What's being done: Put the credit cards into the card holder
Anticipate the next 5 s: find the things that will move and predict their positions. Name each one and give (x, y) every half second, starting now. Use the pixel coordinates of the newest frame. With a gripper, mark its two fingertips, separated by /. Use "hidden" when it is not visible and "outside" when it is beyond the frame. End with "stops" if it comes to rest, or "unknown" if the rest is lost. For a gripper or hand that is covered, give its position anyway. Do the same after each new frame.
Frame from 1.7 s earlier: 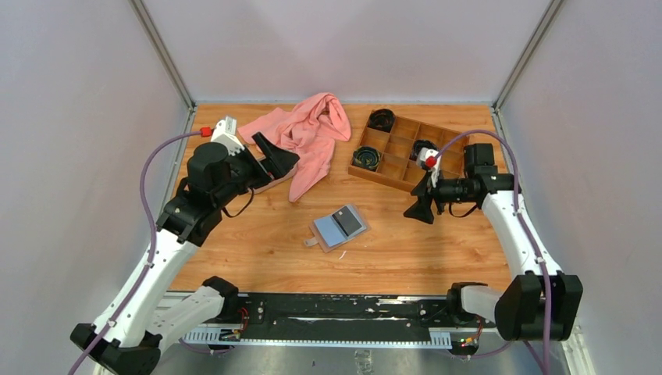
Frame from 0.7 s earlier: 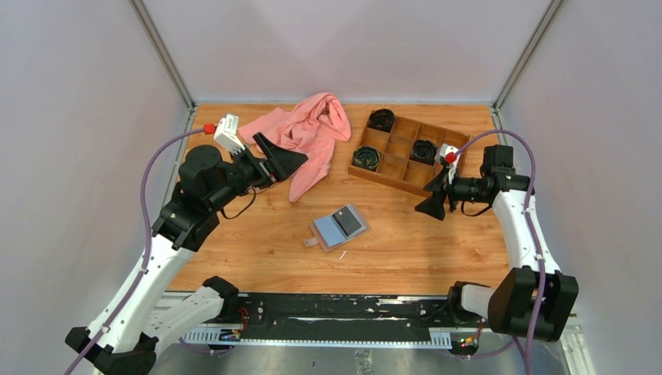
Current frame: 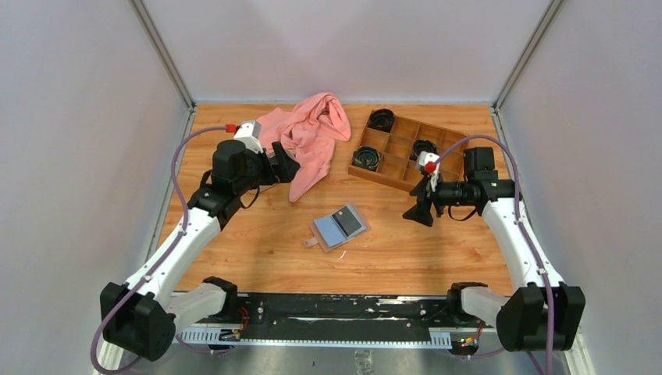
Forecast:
robot's left gripper: (272, 165)/(298, 164) (270, 169)/(295, 165) (268, 169)/(294, 164) (268, 169)/(294, 164) (268, 169)/(294, 164) (268, 170)/(294, 165) (268, 172)/(294, 167) (266, 173)/(292, 167) (265, 176)/(289, 169) (266, 165)/(277, 160) (268, 162)/(276, 158)

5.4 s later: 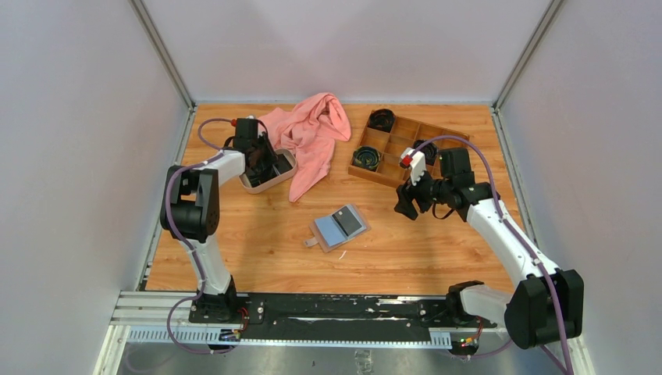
robot's left gripper: (272, 161)/(278, 158) (269, 162)/(280, 157) (275, 161)/(283, 157) (283, 156)/(288, 152) (290, 155)/(295, 150) (291, 159)/(296, 154) (290, 160)/(290, 159) (286, 161)/(289, 159) (287, 160)/(287, 160) (285, 162)/(287, 160) (281, 163)/(283, 161)

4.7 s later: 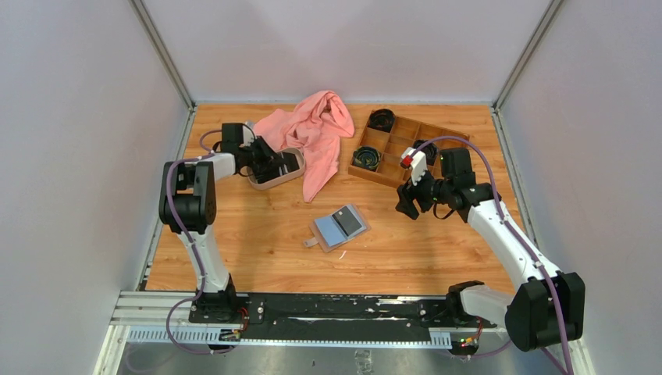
black credit card: (274, 168) (274, 168) (274, 167) (274, 164) (268, 160) (273, 166) (298, 188) (324, 215) (334, 224) (341, 227) (351, 230)
robot's left gripper: (283, 163)/(285, 161) (281, 162)/(283, 161) (282, 161)/(282, 161) (275, 158)/(275, 158) (269, 161)/(269, 161) (261, 162)/(261, 162) (292, 185)/(292, 185) (315, 212)/(315, 212) (326, 224)/(326, 224) (332, 225)/(332, 225) (344, 231)/(344, 231)
robot's right gripper: (396, 207)/(408, 192) (396, 207)/(408, 192) (396, 207)/(408, 192) (396, 207)/(408, 192) (396, 208)/(408, 192) (393, 215)/(402, 197) (384, 228)/(387, 208) (381, 234)/(381, 215) (380, 234)/(379, 217) (376, 230)/(376, 215) (364, 227)/(364, 218)

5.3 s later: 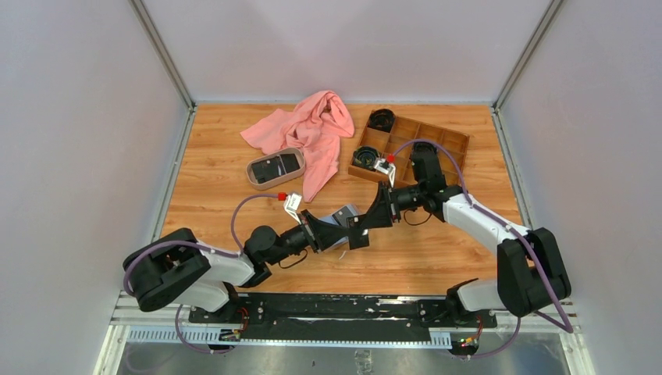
black credit card: (358, 232) (358, 231) (354, 223) (349, 215) (346, 219) (345, 220) (344, 222) (342, 224) (342, 225) (342, 226) (338, 229)
robot's left gripper: (349, 229)/(349, 229) (342, 224)/(346, 228) (323, 227)/(330, 231) (330, 227)/(330, 227) (324, 235)/(324, 235) stops
robot's right gripper: (360, 226)/(360, 222) (361, 224)/(361, 224) (358, 210)/(358, 210) (351, 208)/(351, 208) (348, 212)/(348, 212) (346, 212)/(346, 212) (346, 213)/(346, 213) (343, 218)/(343, 218) (345, 220)/(345, 220) (341, 222)/(342, 222) (335, 224)/(336, 224)

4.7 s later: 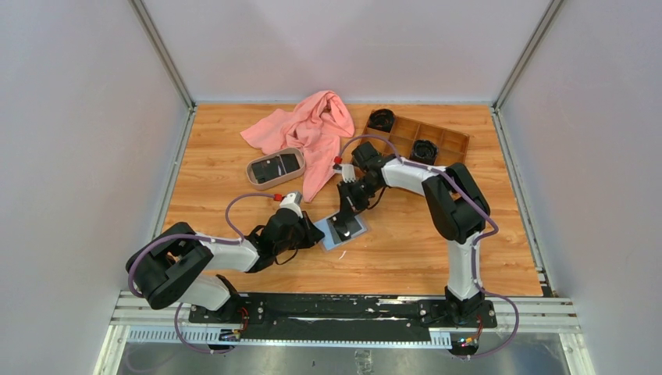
black credit card: (341, 227) (336, 230) (334, 232) (334, 232) (334, 232) (333, 233) (333, 233) stops
robot's right gripper: (340, 222)/(340, 222) (332, 227)/(335, 226) (335, 226)/(339, 223) (338, 224)/(340, 222) (340, 222)/(341, 222) (335, 232)/(335, 231) (334, 229)/(335, 228) (337, 231)/(337, 230) (332, 236)/(333, 235) stops

